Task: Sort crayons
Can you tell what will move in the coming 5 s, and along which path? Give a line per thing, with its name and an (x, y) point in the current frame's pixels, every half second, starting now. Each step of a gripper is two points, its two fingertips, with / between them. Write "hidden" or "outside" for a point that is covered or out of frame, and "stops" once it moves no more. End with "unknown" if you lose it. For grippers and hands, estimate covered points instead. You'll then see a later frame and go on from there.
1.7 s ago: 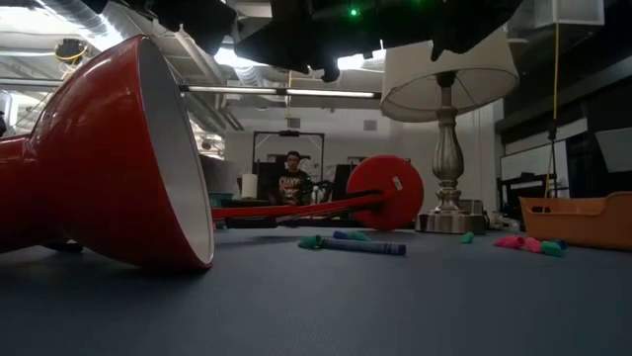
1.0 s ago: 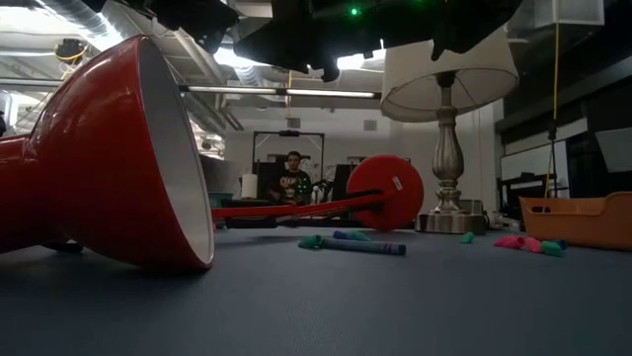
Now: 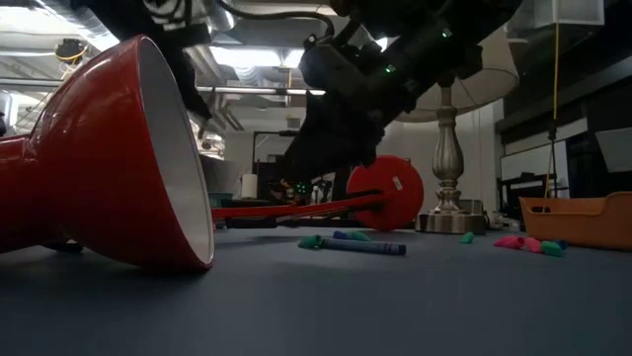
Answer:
blue crayon: (360, 246) (360, 246) (360, 246) (360, 246) (359, 246) (357, 245) (340, 242) (320, 201) (299, 134) (277, 68) (276, 54)
green cap eraser: (310, 242) (310, 242) (310, 242) (309, 243) (307, 243) (305, 243) (299, 245) stops
robot's left gripper: (211, 115)/(212, 115) (199, 164)/(199, 164) (201, 183)/(202, 184) (200, 182)/(202, 185) (200, 182)/(203, 186) (202, 183)/(204, 186) (210, 185)/(212, 186) (261, 154)/(260, 151) (264, 141)/(258, 135) (263, 126)/(251, 120) (288, 84)/(276, 77)
robot's right gripper: (280, 172)/(289, 179) (282, 175)/(291, 184) (314, 205)/(323, 213) (349, 222)/(357, 222) (368, 251)/(374, 246) (371, 261)/(373, 258) (370, 258)/(371, 258) (314, 209)/(316, 209) (250, 118)/(252, 119) (260, 34)/(261, 35) (284, 60)/(285, 61)

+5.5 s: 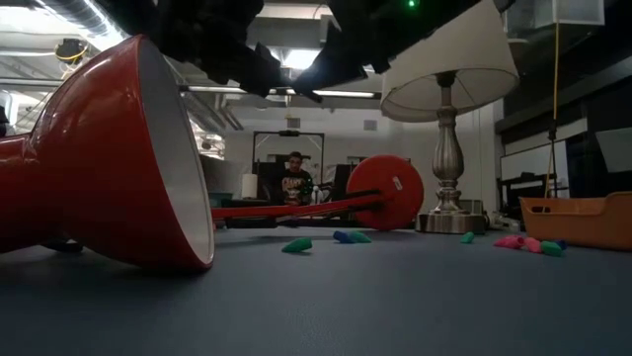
robot's left gripper: (290, 81)/(279, 74) (289, 86)/(287, 84) (289, 86)/(288, 85) (282, 91)/(281, 91) (178, 94)/(178, 93) outside outside (62, 128)/(58, 120) (214, 47)/(213, 45) (184, 8)/(184, 8) (190, 52)/(190, 52)
robot's right gripper: (298, 89)/(299, 89) (299, 90)/(300, 90) (299, 91)/(300, 91) (300, 88)/(306, 88) (389, 49)/(385, 52) (447, 70)/(440, 77) (473, 95)/(467, 104) (491, 52)/(483, 63) (496, 38)/(493, 49) (525, 8)/(518, 20) (512, 14)/(511, 15)

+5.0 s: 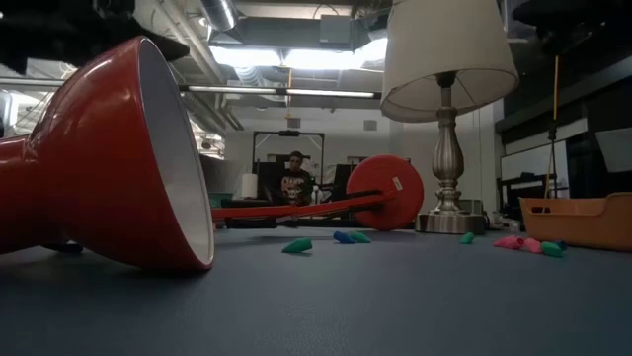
robot's left gripper: (190, 52)/(190, 52) (189, 79)/(189, 79) (190, 89)/(190, 89) (190, 90)/(190, 90) (190, 90)/(190, 90) (181, 68)/(181, 68) (163, 27)/(163, 27) (155, 15)/(155, 15) (161, 49)/(161, 49) (162, 86)/(162, 86) (163, 87)/(163, 87)
robot's right gripper: (512, 14)/(511, 15) (508, 34)/(507, 34) (501, 63)/(501, 63) (491, 93)/(491, 93) (488, 105)/(488, 105) (488, 105)/(488, 105) (489, 105)/(489, 105) (481, 113)/(481, 113) stops

